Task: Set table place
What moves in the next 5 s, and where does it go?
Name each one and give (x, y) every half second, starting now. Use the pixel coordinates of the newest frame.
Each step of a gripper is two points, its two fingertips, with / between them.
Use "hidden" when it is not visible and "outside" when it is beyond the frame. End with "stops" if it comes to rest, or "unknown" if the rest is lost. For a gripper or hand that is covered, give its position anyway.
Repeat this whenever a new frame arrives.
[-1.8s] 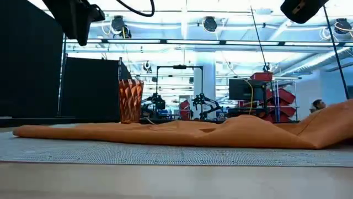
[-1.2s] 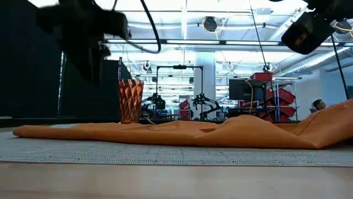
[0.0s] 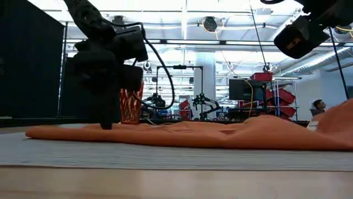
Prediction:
orange cloth napkin: (221, 134) (226, 134) (226, 134) (226, 134) (224, 135) (223, 136) (222, 136) (222, 136) (222, 136) (222, 136) (210, 132)
left gripper: (108, 129)/(104, 128) (115, 129)/(111, 128) (126, 127)/(123, 125) (126, 125)/(123, 123) (125, 127)/(122, 126) (125, 129)/(121, 127) (124, 126)/(120, 125) (124, 124)/(120, 123) (125, 123)/(121, 122) (123, 128)/(120, 126) (126, 101)/(121, 99)
right gripper: (346, 30)/(340, 27) (343, 31)/(336, 28) (342, 32)/(335, 29) (339, 31)/(333, 28) (339, 30)/(332, 27) (338, 29)/(331, 26) (338, 28)/(331, 26) (338, 28)/(331, 25) (338, 28)/(331, 25) (338, 28)/(331, 25) (335, 30)/(329, 28)

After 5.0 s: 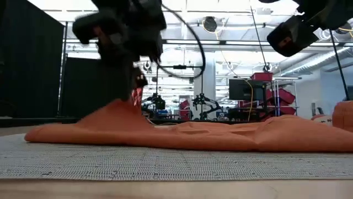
orange cloth napkin: (210, 132) (157, 106) (138, 103) (147, 114) (155, 124) (158, 126) (159, 126) (160, 126) (160, 126) (161, 126) (167, 125)
left gripper: (126, 101)/(121, 99) (85, 23)/(81, 22) (0, 19)/(0, 18) (0, 38)/(0, 37) (0, 56)/(0, 55) (0, 58)/(0, 57) (0, 57)/(0, 56) stops
right gripper: (335, 30)/(329, 28) (327, 48)/(302, 62) (333, 80)/(311, 92) (335, 77)/(315, 91) (338, 74)/(320, 91) (330, 85)/(308, 98) (319, 100)/(291, 107) (309, 114)/(275, 116) (304, 117)/(267, 119) (300, 116)/(261, 120) (319, 91)/(294, 95)

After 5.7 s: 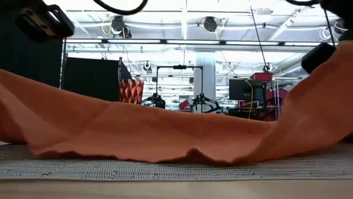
orange cloth napkin: (176, 123) (176, 128) (181, 118) (189, 97) (194, 85) (195, 95) (202, 105) (208, 112) (208, 114) (207, 118) (205, 122)
left gripper: (0, 55)/(0, 54) (0, 46)/(0, 44) (0, 38)/(0, 36) outside (93, 24)/(90, 23) (105, 45)/(103, 44) (113, 67)/(110, 66) (117, 83)/(114, 82) (117, 87)/(114, 86) (117, 90)/(114, 88) (118, 93)/(113, 91)
right gripper: (352, 47)/(352, 50) (352, 35)/(352, 38) (352, 21)/(352, 25) (337, 15)/(338, 16) (298, 39)/(302, 34) (284, 55)/(286, 52) (276, 68)/(278, 65) (273, 77)/(274, 74) (272, 84)/(274, 81) (274, 85)/(274, 81) (275, 85)/(274, 82)

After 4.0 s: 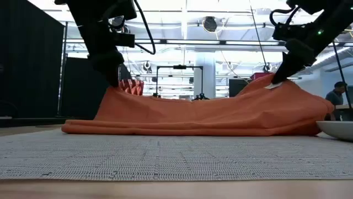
orange cloth napkin: (208, 114) (207, 118) (205, 122) (203, 125) (203, 125) (203, 125) (203, 125) (203, 126) (212, 126) (227, 125) (227, 125)
grey woven placemat: (175, 155) (175, 155) (175, 155) (175, 155) (175, 155) (175, 155) (175, 155) (175, 155) (180, 153) (188, 149) (188, 149)
left gripper: (117, 87)/(114, 86) (117, 90)/(114, 88) (118, 93)/(113, 91) (118, 96)/(113, 93) (133, 107)/(129, 104) (126, 122)/(122, 119) (107, 123)/(101, 121) (95, 125)/(86, 124) (104, 127)/(93, 127) (119, 126)/(110, 126) (119, 126)/(110, 126)
right gripper: (272, 84)/(274, 81) (274, 85)/(274, 81) (275, 85)/(274, 82) (276, 86)/(274, 83) (296, 99)/(294, 97) (277, 86)/(274, 83) (277, 81)/(274, 78) (277, 80)/(274, 77) (275, 83)/(272, 78) (277, 87)/(273, 80) (283, 97)/(280, 83)

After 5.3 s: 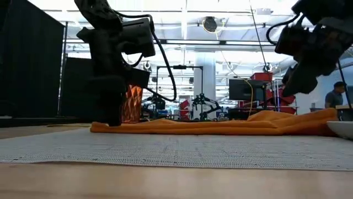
orange cloth napkin: (227, 125) (227, 125) (227, 125) (227, 125) (227, 125) (226, 125) (228, 126) (229, 126) (230, 126) (232, 126) (238, 127)
right gripper: (283, 97)/(283, 82) (328, 107)/(319, 93) (343, 109)/(329, 100) (351, 121)/(339, 95) (347, 122)/(337, 97) (339, 121)/(331, 106) (343, 122)/(337, 109) (350, 120)/(339, 104) (352, 116)/(334, 97) (350, 105)/(325, 96) (343, 87)/(304, 83)

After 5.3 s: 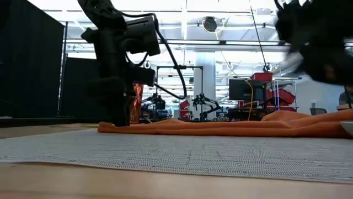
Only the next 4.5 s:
white plate: (352, 129) (352, 129) (352, 129) (352, 129) (352, 129) (351, 128) (347, 123) (335, 107) (289, 94) (242, 95)
right gripper: (338, 84)/(292, 72) (352, 61)/(303, 47) (352, 77)/(352, 83) outside outside outside outside (345, 107)/(346, 96) (292, 96)/(295, 84) (235, 96)/(237, 87)

